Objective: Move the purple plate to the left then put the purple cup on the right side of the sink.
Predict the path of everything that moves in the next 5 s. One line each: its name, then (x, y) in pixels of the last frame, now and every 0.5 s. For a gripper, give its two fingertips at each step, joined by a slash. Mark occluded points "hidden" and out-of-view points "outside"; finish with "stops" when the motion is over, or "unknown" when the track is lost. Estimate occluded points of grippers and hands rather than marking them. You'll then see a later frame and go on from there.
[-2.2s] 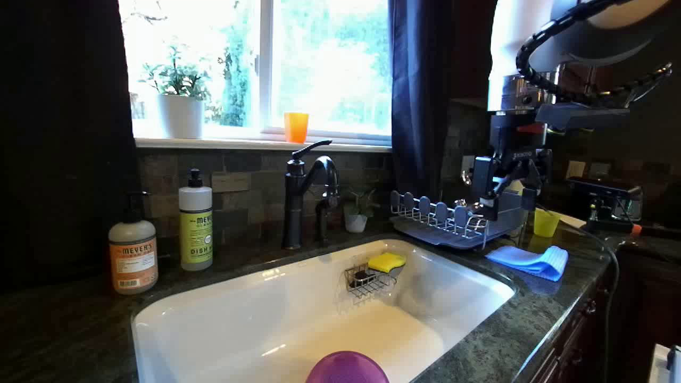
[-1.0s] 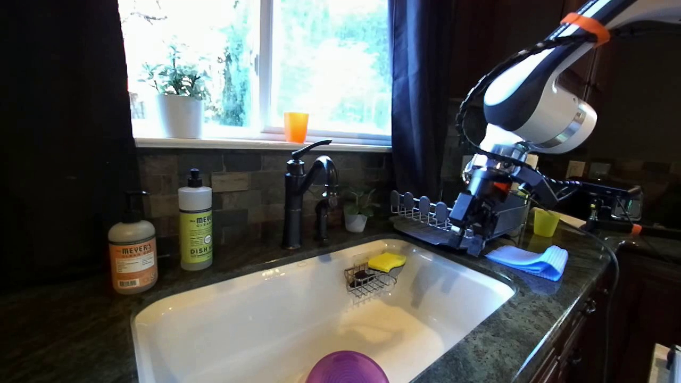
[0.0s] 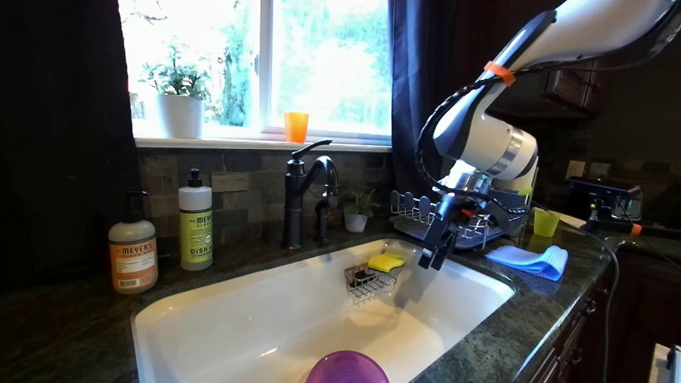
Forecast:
purple plate: (347, 380) (347, 380) (347, 380) (347, 380) (346, 380) (339, 381) (326, 382) hidden hidden hidden hidden
gripper: (435, 269)/(424, 268) (404, 311)/(395, 313) (395, 318)/(385, 319) (373, 350)/(360, 352) (364, 367)/(351, 369) (350, 365)/(343, 365) (340, 355)/(339, 353) (341, 355)/(341, 355) (343, 374)/(338, 370) (331, 369)/(317, 379) (347, 348)/(332, 371)

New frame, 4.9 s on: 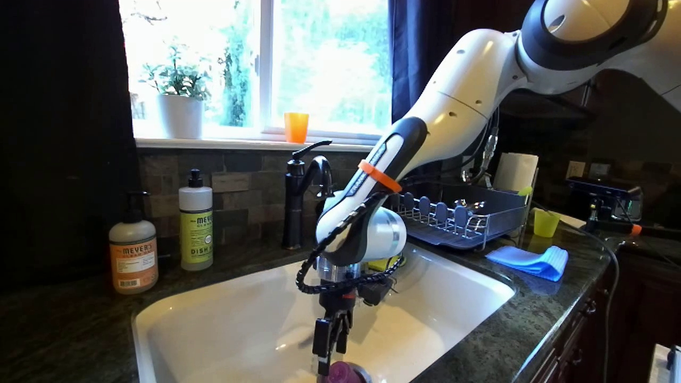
purple cup: (342, 379) (342, 379) (342, 379) (342, 379) (344, 378) (347, 377) (347, 378) (347, 378) (347, 378) (349, 376) (364, 352)
gripper: (339, 353)/(325, 373) (366, 339)/(352, 366) (345, 348)/(331, 377) (336, 361)/outside (351, 361)/outside (353, 357)/outside (349, 352)/(335, 379) (347, 353)/(329, 376) (356, 356)/(338, 377) (358, 360)/(345, 375) (353, 357)/(341, 372)

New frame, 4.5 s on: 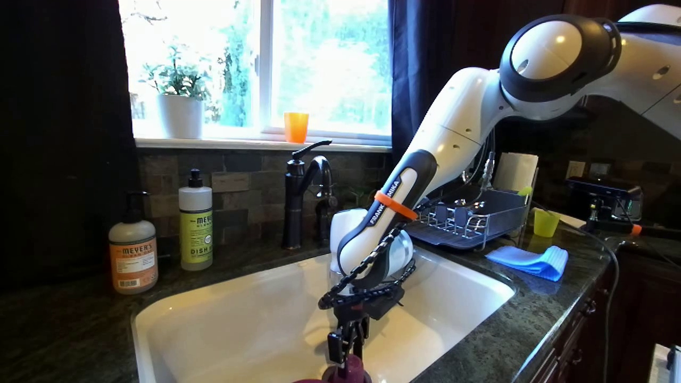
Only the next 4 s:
purple cup: (349, 376) (365, 350) (380, 324) (400, 308) (405, 321) (411, 337) stops
gripper: (357, 360)/(344, 375) (353, 356)/(340, 370) (376, 312)/(367, 322) (409, 289)/(399, 297) (412, 305)/(400, 314) (422, 314)/(404, 325) (414, 291)/(395, 301) (395, 281)/(379, 292) (363, 306)/(347, 310)

